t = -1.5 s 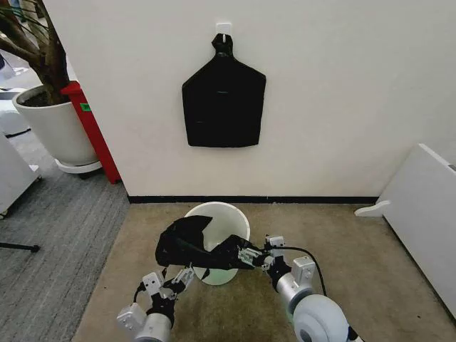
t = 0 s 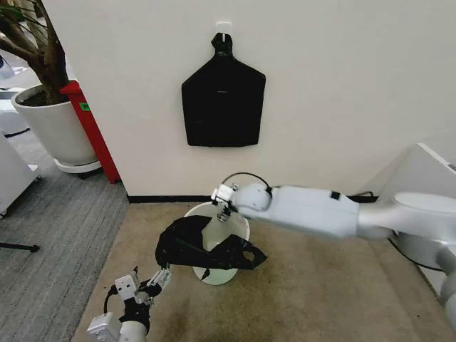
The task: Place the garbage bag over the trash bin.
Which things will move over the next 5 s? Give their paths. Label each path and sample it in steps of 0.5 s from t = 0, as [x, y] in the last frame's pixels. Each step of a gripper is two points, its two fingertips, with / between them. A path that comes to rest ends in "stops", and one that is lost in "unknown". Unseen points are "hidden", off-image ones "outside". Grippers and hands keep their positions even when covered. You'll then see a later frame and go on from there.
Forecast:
black garbage bag: [202, 247] [201, 248] [201, 249] [205, 248] [214, 242] [223, 236] [224, 235] [220, 238] stops
pale green trash bin: [217, 243] [217, 244] [217, 245] [221, 246] [231, 247] [240, 249] [241, 251] [237, 253] stops
robot's left gripper: [138, 268]/[165, 256] [139, 266]/[166, 254] [138, 264]/[164, 253] [139, 263]/[165, 252] [141, 263]/[168, 253] [142, 264]/[168, 253] [143, 263]/[170, 254] [147, 262]/[173, 253] [154, 247]/[176, 239] [160, 221]/[178, 215] [148, 224]/[168, 218]
robot's right gripper: [226, 191]/[216, 211] [216, 196]/[208, 215] [217, 207]/[214, 215] [222, 214]/[219, 219] [232, 224]/[230, 225] [263, 233]/[262, 233] [264, 254]/[263, 254] [270, 230]/[260, 233] [253, 178]/[230, 188] [222, 170]/[198, 187] [220, 209]/[195, 220]

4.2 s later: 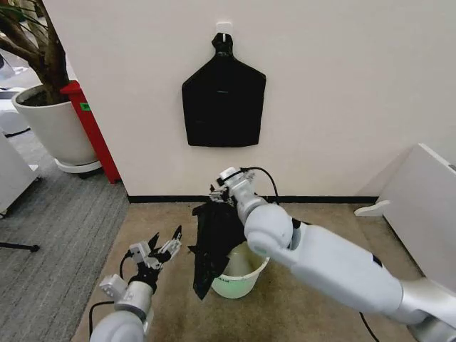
pale green trash bin: [236, 254] [236, 254] [236, 254] [236, 254] [236, 254] [236, 254] [235, 254] [232, 254] [229, 258] [227, 257] [225, 254]
robot's left gripper: [159, 235]/[179, 228] [154, 224]/[173, 218] [150, 225]/[170, 219] [152, 227]/[172, 220] [154, 226]/[174, 221] [176, 234]/[195, 231] [190, 239]/[209, 236] [191, 240]/[207, 238] [194, 243]/[197, 243] [193, 243]/[194, 243] [192, 240]/[193, 240]
robot's right gripper: [238, 169]/[213, 184] [219, 181]/[195, 197] [220, 217]/[195, 228] [213, 227]/[198, 234] [203, 231]/[202, 232] [208, 226]/[208, 226] [210, 224]/[210, 224] [215, 224]/[215, 224] [212, 225]/[212, 225] [212, 224]/[212, 224] [210, 214]/[210, 214]

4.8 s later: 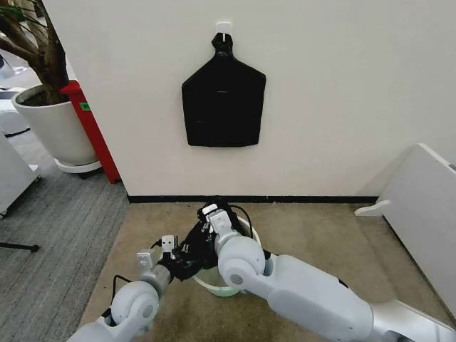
black garbage bag: [209, 237] [211, 235] [209, 230] [205, 225] [203, 225] [207, 230] [210, 231] [209, 229] [210, 226] [212, 222] [213, 221]
pale green trash bin: [225, 254] [226, 253] [222, 248] [217, 239] [214, 236] [221, 239] [222, 240] [220, 240] [217, 237] [213, 233] [212, 231]
robot's left gripper: [190, 239]/[191, 239] [194, 241]/[196, 241] [189, 236]/[191, 235] [181, 230]/[182, 229] [178, 227]/[179, 227] [184, 231]/[185, 231] [188, 233]/[190, 232] [186, 234]/[188, 234] [181, 231]/[182, 231] [174, 226]/[175, 226] [174, 226]/[175, 226]
robot's right gripper: [209, 218]/[209, 218] [218, 209]/[218, 209] [235, 211]/[235, 211] [242, 212]/[242, 213] [253, 220]/[253, 220] [227, 194]/[217, 199] [215, 199]/[192, 215] [237, 185]/[216, 200] [258, 184]/[237, 197] [280, 191]/[259, 203] [270, 189]/[248, 203]

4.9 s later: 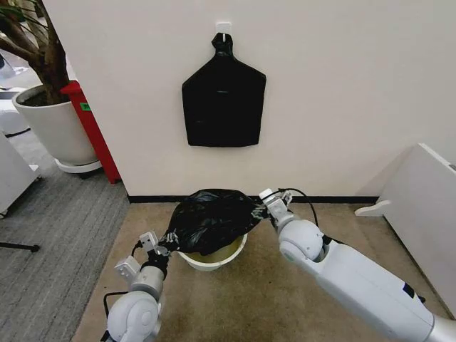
black garbage bag: [212, 220] [213, 223] [214, 226] [217, 229] [221, 227] [219, 225] [215, 222] [211, 218] [210, 216] [208, 215] [204, 218]
pale green trash bin: [211, 231] [214, 233] [217, 236] [223, 240] [230, 244] [227, 241] [223, 237] [218, 233] [211, 228] [204, 225] [200, 226]
robot's left gripper: [173, 226]/[175, 225] [177, 228]/[178, 228] [181, 231]/[182, 230] [186, 234]/[187, 234] [192, 237]/[194, 237] [191, 233]/[193, 232] [186, 234]/[187, 233] [183, 230]/[184, 229] [176, 225]/[177, 225] [168, 222]/[169, 221] [164, 219]/[165, 218]
robot's right gripper: [277, 190]/[255, 203] [260, 182]/[237, 197] [252, 185]/[229, 201] [250, 180]/[228, 195] [252, 172]/[232, 186] [258, 176]/[240, 190] [247, 163]/[222, 176] [257, 186]/[232, 195] [276, 198]/[252, 207] [285, 210]/[261, 219] [279, 221]/[255, 231]

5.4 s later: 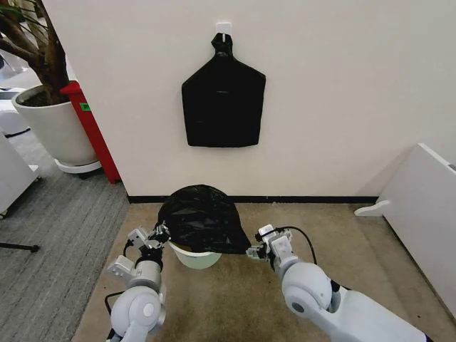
pale green trash bin: [198, 227] [201, 231] [203, 232] [201, 229] [202, 228] [205, 228] [206, 227] [207, 226] stops
robot's left gripper: [160, 218]/[162, 217] [163, 217]/[164, 216] [167, 218]/[168, 217] [166, 219]/[167, 218] [168, 220]/[169, 219] [169, 219]/[170, 218] [171, 219]/[172, 219] [171, 218]/[172, 217] [173, 220]/[174, 219] stops
robot's right gripper: [273, 229]/[249, 241] [267, 240]/[243, 254] [262, 245]/[238, 261] [259, 242]/[234, 259] [267, 221]/[240, 232] [262, 233]/[236, 244] [253, 240]/[227, 254] [251, 250]/[225, 264] [248, 218]/[221, 235] [233, 229]/[213, 247] [222, 240]/[214, 248]

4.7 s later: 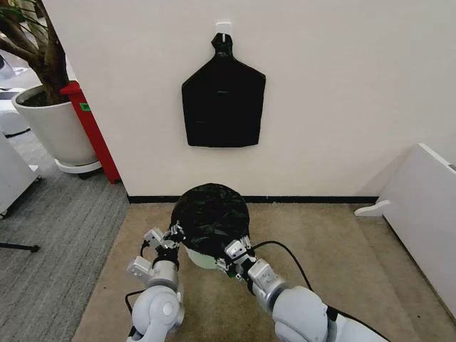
robot's right gripper: [229, 235]/[213, 249] [221, 241]/[218, 244] [230, 231]/[219, 240] [224, 243]/[216, 250] [221, 243]/[221, 243] [213, 263]/[213, 263] [214, 272]/[214, 272] [223, 267]/[223, 267] [239, 272]/[232, 279] [241, 250]/[218, 268] [240, 248]/[215, 266]

